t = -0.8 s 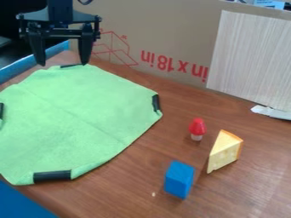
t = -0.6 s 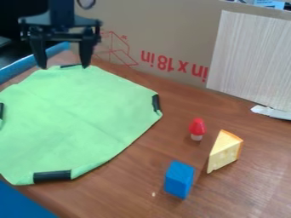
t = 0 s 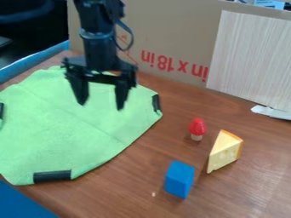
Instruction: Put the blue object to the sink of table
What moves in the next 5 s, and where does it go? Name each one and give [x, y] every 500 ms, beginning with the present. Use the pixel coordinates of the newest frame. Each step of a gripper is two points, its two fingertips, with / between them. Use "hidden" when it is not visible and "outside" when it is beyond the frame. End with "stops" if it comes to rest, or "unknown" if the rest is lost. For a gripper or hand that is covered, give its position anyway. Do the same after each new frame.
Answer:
blue cube: [180, 179] [180, 179] [180, 179] [180, 179] [180, 179] [171, 174] [140, 130] [111, 93] [91, 73] [76, 66] [66, 76]
black robot gripper: [82, 105]/[120, 110] [118, 126]/[153, 135] [140, 145]/[177, 162] [153, 160]/[191, 180] [156, 171]/[194, 192] [154, 174]/[184, 188] [128, 135]/[153, 138] [100, 100]/[124, 98] [80, 80]/[103, 77] [66, 73]/[88, 69] [52, 78]/[79, 72]

